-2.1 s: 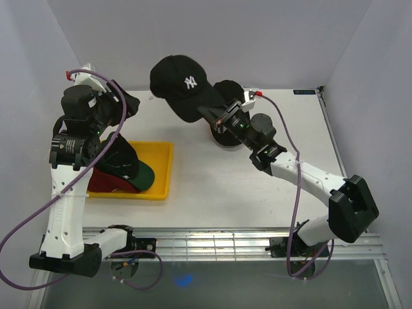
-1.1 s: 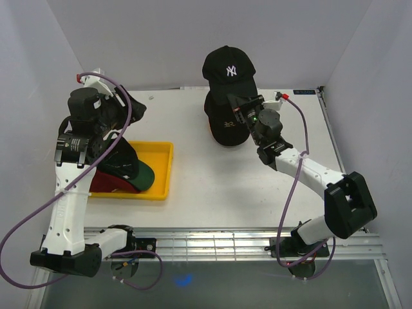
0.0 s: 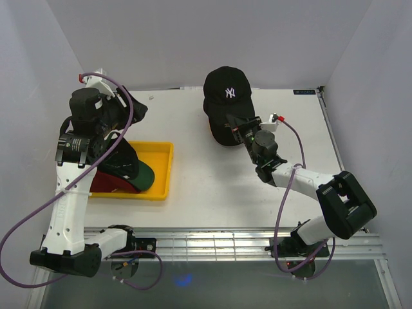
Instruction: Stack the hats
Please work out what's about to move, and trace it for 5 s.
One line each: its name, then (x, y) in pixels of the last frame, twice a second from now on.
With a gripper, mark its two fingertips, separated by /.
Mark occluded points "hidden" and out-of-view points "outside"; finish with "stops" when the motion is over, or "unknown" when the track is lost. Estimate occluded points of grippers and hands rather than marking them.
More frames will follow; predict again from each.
black NY cap: (228, 94) (229, 100) (228, 107) (230, 114) stops
robot's right gripper: (227, 115)/(227, 115) (228, 120)/(228, 120) (227, 127)/(227, 127) (232, 135)/(232, 135) (230, 137)/(230, 137) (229, 137)/(229, 137) (230, 138)/(230, 138) (230, 139)/(230, 139) (232, 154)/(234, 163) (234, 159)/(237, 166) (232, 133)/(236, 139)

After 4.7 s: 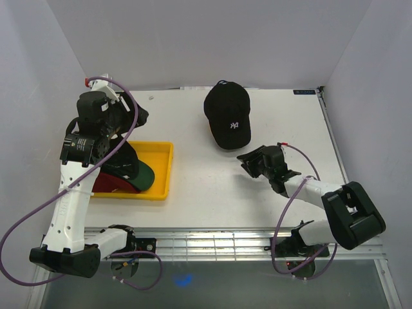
robot's left gripper: (131, 118)/(147, 112) (132, 120)/(147, 114) (132, 122)/(148, 116) (119, 142)/(136, 132) (116, 169)/(126, 160) (115, 174)/(123, 165) (111, 165)/(121, 155) (113, 163)/(122, 154) stops
robot's right gripper: (238, 157)/(242, 164) (233, 134)/(238, 140) (237, 133)/(243, 139) (193, 143)/(199, 143) (149, 184)/(153, 178) (144, 194)/(149, 188) (139, 194)/(144, 187) (140, 190)/(143, 185) (139, 188)/(143, 182) (139, 185)/(141, 183) (142, 176)/(142, 176)

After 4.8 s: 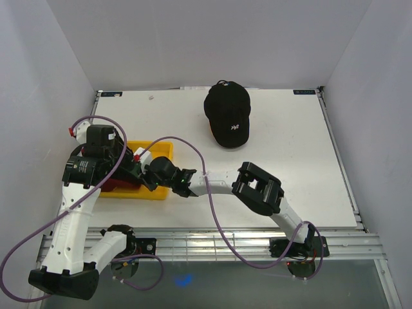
green NY cap: (120, 158) (129, 160) (132, 166) (130, 166) (128, 165) (126, 164) (133, 153) (148, 160) (155, 165) (151, 165) (150, 165)
robot's left gripper: (115, 161)/(125, 152) (115, 158)/(125, 149) (119, 153)/(129, 146) (117, 153)/(129, 143) (114, 149)/(127, 139) (115, 148)/(127, 138) (115, 148)/(128, 138) (115, 143)/(127, 133) (124, 155)/(136, 146) (129, 160)/(140, 152) (128, 160)/(140, 152)
robot's right gripper: (139, 180)/(139, 180) (148, 162)/(148, 162) (156, 169)/(159, 165) (149, 201)/(154, 191) (146, 196)/(151, 185) (139, 190)/(144, 181) (144, 171)/(144, 171) (169, 159)/(169, 159) (174, 165)/(177, 168) (181, 166)/(186, 172) (171, 180)/(176, 186)

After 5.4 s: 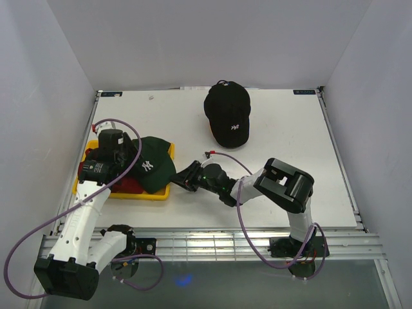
green NY cap: (148, 164) (152, 158) (160, 154) (167, 151) (170, 151) (173, 152) (178, 154) stops
robot's left gripper: (127, 160)/(139, 153) (125, 160)/(138, 153) (124, 150)/(141, 140) (135, 145)/(152, 138) (141, 137)/(156, 132) (147, 139)/(159, 135) (151, 141)/(157, 139) (151, 143)/(156, 141) (149, 142)/(155, 140) (146, 138)/(153, 136) (146, 138)/(152, 135)
robot's right gripper: (170, 177)/(171, 179) (177, 167)/(177, 167) (188, 160)/(188, 160) (194, 151)/(194, 151) (200, 151)/(200, 151) (207, 151)/(207, 151) (206, 150)/(210, 157) (209, 157)/(214, 166) (210, 160)/(213, 169) (205, 154)/(207, 163) (203, 157)/(203, 157)

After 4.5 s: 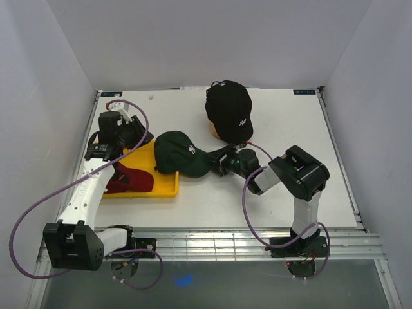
green NY cap: (181, 154) (180, 156) (171, 147) (163, 113) (196, 67) (220, 59) (225, 71) (229, 78) (232, 92) (232, 98) (233, 102)
robot's left gripper: (146, 138)/(153, 136) (146, 138)/(152, 135) (139, 126)/(145, 123) (129, 107)/(136, 103) (127, 95)/(134, 92) (133, 98)/(141, 95) (136, 98)/(144, 95) (137, 101)/(145, 98) (137, 101)/(145, 98) (138, 102)/(146, 100) (139, 103)/(147, 101)
robot's right gripper: (204, 154)/(206, 162) (203, 156)/(203, 156) (194, 149)/(194, 149) (185, 113)/(185, 113) (224, 69)/(224, 69) (250, 67)/(250, 67) (246, 81)/(246, 81) (253, 87)/(253, 87) (256, 103)/(256, 103) (258, 111)/(258, 111) (257, 115)/(257, 115)

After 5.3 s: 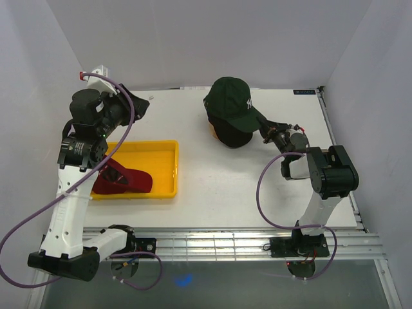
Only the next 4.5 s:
black NY cap: (230, 116) (229, 118) (228, 119) (227, 119) (225, 118) (223, 117) (222, 117) (214, 123) (209, 127) (210, 126)
green NY cap: (234, 104) (232, 108) (231, 111) (230, 112) (228, 111) (225, 111) (224, 112) (216, 118) (210, 123) (210, 123)
robot's left gripper: (140, 104)/(148, 102) (141, 104)/(149, 102) (141, 104)/(149, 102) (142, 104)/(149, 102) (143, 104)/(150, 102) (147, 111)/(154, 108) (152, 117)/(159, 113) (166, 128)/(172, 125) (182, 140)/(189, 135) (187, 134)/(192, 130)
robot's right gripper: (256, 118)/(256, 118) (255, 123)/(255, 123) (254, 126)/(254, 126) (252, 127)/(252, 127) (250, 128)/(250, 128) (247, 129)/(247, 129) (244, 130)/(244, 130) (236, 137)/(236, 139) (226, 163)/(229, 169) (232, 160)/(236, 166)

